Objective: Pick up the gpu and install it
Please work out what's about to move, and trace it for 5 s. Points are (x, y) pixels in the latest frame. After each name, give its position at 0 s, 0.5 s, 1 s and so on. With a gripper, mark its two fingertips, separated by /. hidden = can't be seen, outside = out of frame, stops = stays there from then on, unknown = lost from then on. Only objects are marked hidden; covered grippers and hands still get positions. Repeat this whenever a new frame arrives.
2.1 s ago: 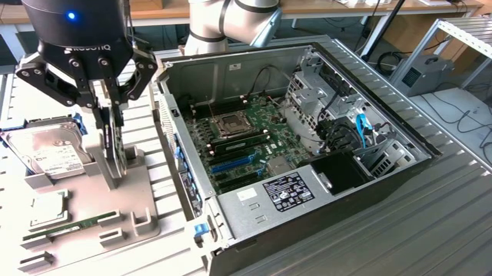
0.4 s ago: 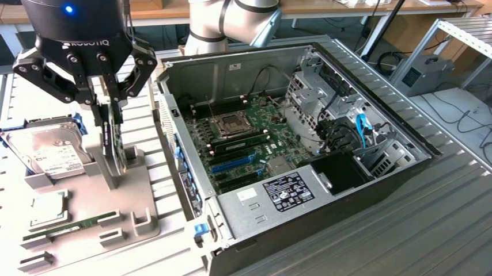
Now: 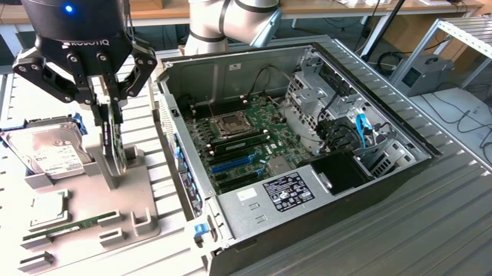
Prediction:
graphics card: (112, 134) (112, 133) (112, 132) (111, 131) (111, 130) (110, 128) (110, 127) stops
gripper: (118, 121)/(104, 122) (118, 120)/(104, 122) (118, 119)/(104, 121) (117, 118)/(103, 120) (117, 117)/(102, 118) (116, 115)/(102, 117) (116, 114)/(101, 116) (115, 113)/(101, 115) stops

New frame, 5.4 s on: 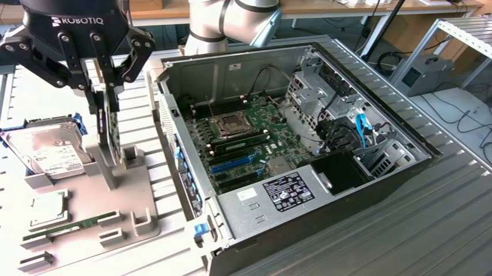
graphics card: (108, 123) (108, 123) (109, 123) (110, 123) (113, 122) (115, 122) (118, 121) (121, 120) (123, 119) (125, 119) (127, 118)
gripper: (114, 109)/(99, 111) (114, 109)/(99, 111) (116, 108)/(101, 110) (118, 108)/(103, 110) (120, 108)/(105, 109) (122, 107)/(108, 109) (125, 107)/(110, 109) (127, 106)/(113, 108) (129, 106)/(115, 108) stops

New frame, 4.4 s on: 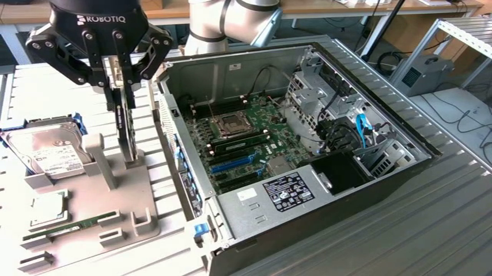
graphics card: (125, 119) (126, 118) (128, 118) (130, 118) (132, 117) (133, 117) (135, 117) (137, 116) (139, 116) stops
gripper: (131, 106)/(117, 107) (133, 105)/(119, 107) (134, 105)/(120, 107) (136, 105)/(122, 106) (138, 104)/(124, 106) (139, 104)/(125, 106) (141, 104)/(127, 105) (142, 104)/(129, 105) (144, 103)/(130, 105) stops

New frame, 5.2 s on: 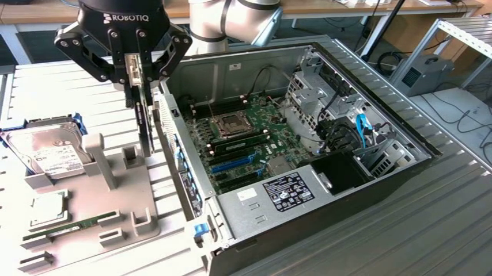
graphics card: (143, 115) (145, 115) (147, 114) (148, 114) (149, 114) (150, 114) (151, 113) (152, 113) stops
gripper: (148, 103)/(135, 104) (150, 102)/(136, 104) (151, 102)/(138, 103) (153, 102)/(139, 103) (154, 101)/(141, 103) (155, 101)/(142, 103) (156, 101)/(143, 103) (158, 101)/(145, 102) stops

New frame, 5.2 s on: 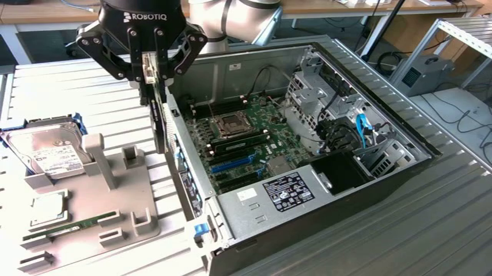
graphics card: (157, 113) (158, 112) (159, 112) (161, 112) (163, 112) (164, 112) (166, 111) (168, 111) (171, 111) (182, 110) (190, 110)
gripper: (162, 100)/(149, 102) (163, 100)/(150, 101) (164, 100)/(152, 101) (166, 100)/(153, 101) (167, 99)/(154, 101) (169, 99)/(157, 100) (171, 99)/(158, 100) (173, 98)/(160, 100) (174, 98)/(162, 100) (185, 96)/(173, 98) (198, 95)/(186, 97)

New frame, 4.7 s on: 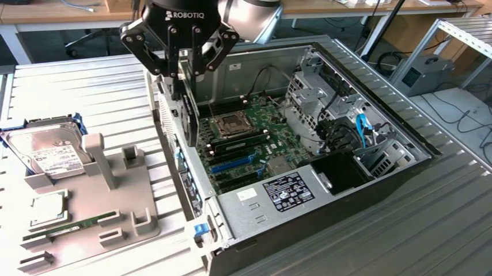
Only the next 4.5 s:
graphics card: (187, 110) (192, 110) (196, 110) (201, 110) (206, 110) (209, 109) (212, 109) (214, 109) (217, 108) (219, 108)
gripper: (190, 96)/(178, 97) (202, 95)/(190, 97) (206, 95)/(195, 97) (208, 95)/(197, 97) (210, 95)/(199, 97) (212, 95)/(201, 97) (215, 95)/(204, 97) (217, 96)/(206, 97) (220, 95)/(209, 97) (223, 95)/(212, 97)

